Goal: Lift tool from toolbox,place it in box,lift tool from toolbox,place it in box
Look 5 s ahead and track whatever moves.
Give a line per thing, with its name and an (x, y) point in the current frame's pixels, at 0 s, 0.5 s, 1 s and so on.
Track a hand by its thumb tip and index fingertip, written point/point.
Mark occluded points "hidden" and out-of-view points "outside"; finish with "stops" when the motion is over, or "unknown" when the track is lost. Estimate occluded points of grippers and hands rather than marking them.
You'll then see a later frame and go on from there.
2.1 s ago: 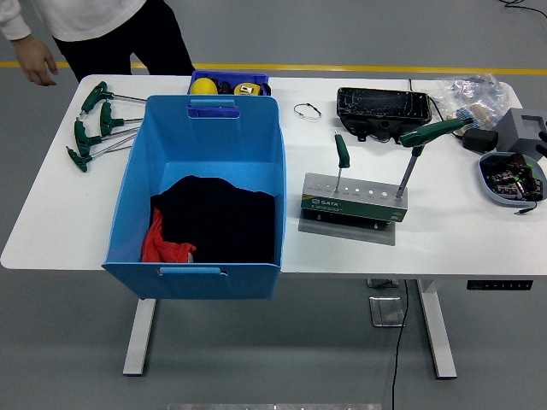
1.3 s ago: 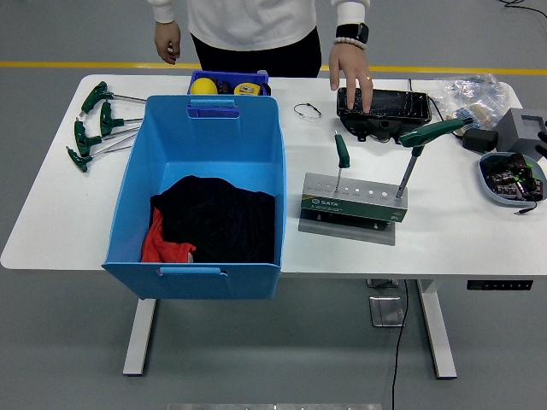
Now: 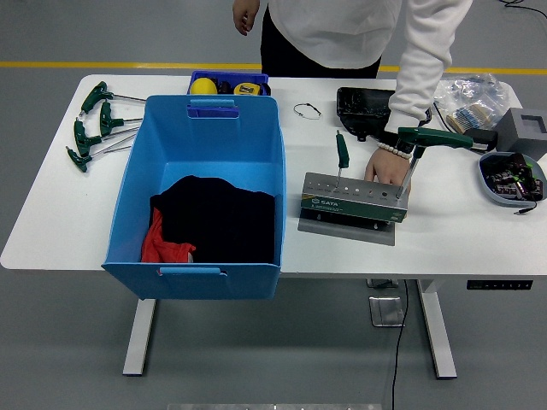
large green T-handle hex key: (426, 156) (426, 156) (426, 157) (426, 157) (426, 158) (426, 157) (426, 157) (426, 157) (426, 157) (426, 154) (431, 141)
five-fingered robot hand: outside (467, 97)/(485, 31) (423, 146)/(430, 82) (404, 161)/(411, 110) (395, 162)/(413, 128) (392, 156)/(424, 130) (391, 155)/(424, 131) (391, 154)/(424, 131) (392, 154)/(425, 131) (393, 151)/(426, 127) (399, 141)/(434, 113)
human hand on the left: (250, 29)/(245, 35) (258, 30)/(254, 35) stops

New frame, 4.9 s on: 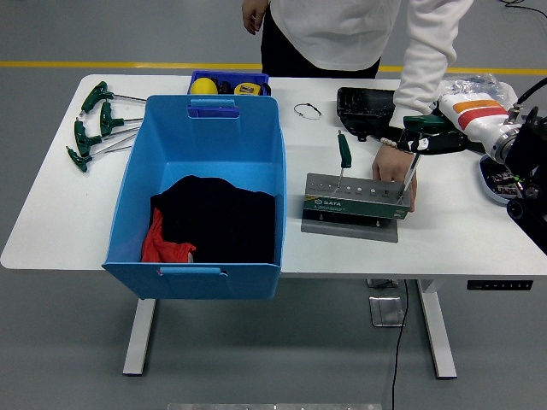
large green T-handle hex key: (430, 145) (435, 123) (437, 90) (401, 39) (297, 62) (224, 153) (219, 202) (234, 270) (275, 277) (276, 257) (253, 235)
five-fingered robot hand: (397, 145)/(432, 118) (404, 124)/(442, 92) (412, 86)/(450, 54) (371, 31)/(406, 9) (262, 60)/(297, 18) (194, 156)/(211, 107) (198, 198)/(193, 147) (182, 208)/(157, 145) (188, 193)/(158, 125) (217, 158)/(198, 92) (262, 145)/(256, 91)
human hand on the left: (258, 29)/(254, 34) (257, 30)/(252, 35) (258, 30)/(254, 35) (259, 30)/(255, 35) (261, 29)/(256, 35) (260, 29)/(256, 35) (260, 30)/(256, 35) (251, 31)/(248, 37) (211, 36)/(209, 45) (222, 165)/(213, 182) (240, 209)/(229, 223)
human hand on the right: (375, 186)/(385, 204) (353, 167)/(364, 183) (332, 167)/(339, 185) (324, 173)/(332, 191) (324, 177)/(333, 194) stops

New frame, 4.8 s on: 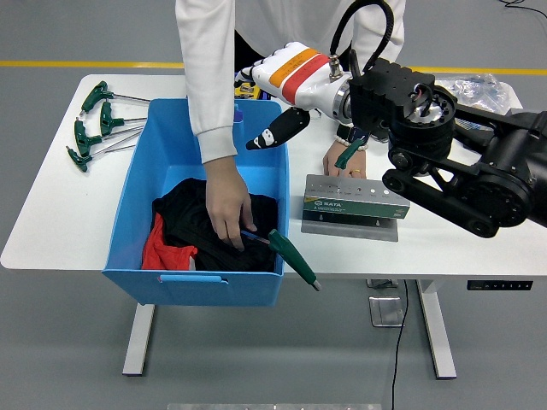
large green T-handle hex key: (273, 249) (221, 214) (207, 226) (196, 236) stops
small green T-handle hex key: (345, 167) (345, 167) (345, 167) (345, 167) (345, 167) (345, 167) (346, 168) (347, 168) (349, 169) (349, 162) (349, 146)
blue plastic bin: (203, 202) (203, 202) (207, 195) (210, 189) stops
five-fingered robot hand: (247, 146)/(237, 85) (284, 144)/(285, 98) (292, 158)/(298, 120) (301, 173)/(311, 141) (312, 190)/(324, 161) (321, 201)/(334, 173) (331, 202)/(344, 175) (332, 202)/(347, 175) (332, 202)/(349, 175) (327, 188)/(347, 160) (327, 163)/(350, 138)
human hand on the left: (254, 229)/(242, 249) (220, 179)/(209, 184) (237, 130)/(228, 141) (252, 91)/(244, 107) (241, 77)/(232, 94) (198, 30)/(191, 40) (226, 6)/(221, 11) (233, 7)/(228, 11) (234, 6)/(229, 10) (235, 10)/(230, 14) (256, 5)/(252, 9)
human hand on the right: (327, 178)/(334, 195) (327, 178)/(334, 195) (327, 178)/(334, 195) (327, 178)/(334, 195) (327, 178)/(334, 195) (328, 177)/(335, 195) (330, 177)/(336, 194) (333, 176)/(340, 193) (338, 177)/(346, 194) (342, 173)/(350, 190) (342, 170)/(349, 186)

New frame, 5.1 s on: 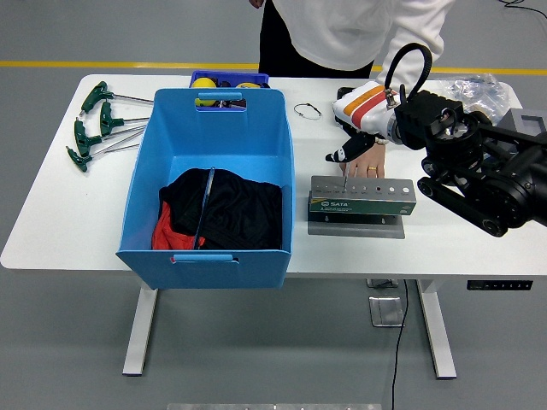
small green T-handle hex key: (349, 143) (350, 109) (284, 73) (221, 115) (215, 163) (242, 248) stops
five-fingered robot hand: (327, 158)/(350, 133) (313, 121)/(342, 93) (242, 80)/(276, 49) (182, 130)/(207, 93) (188, 165)/(194, 125) (202, 168)/(201, 128) (239, 133)/(234, 71) (356, 67)/(363, 12) (506, 43)/(488, 4) outside outside
human hand on the right: (342, 170)/(349, 184) (316, 117)/(322, 141) (263, 32)/(272, 43) (202, 36)/(211, 46) outside outside outside outside outside outside outside

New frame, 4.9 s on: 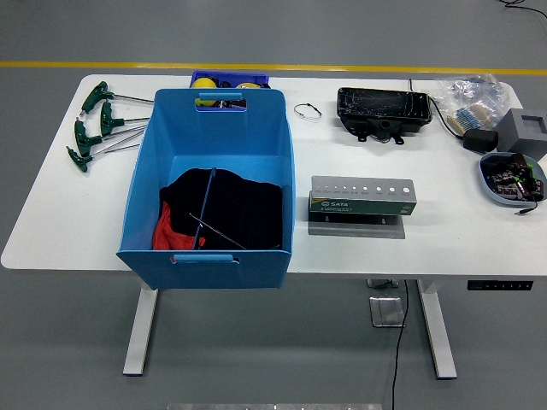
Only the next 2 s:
robot's right hand: outside outside outside (513, 103) unknown

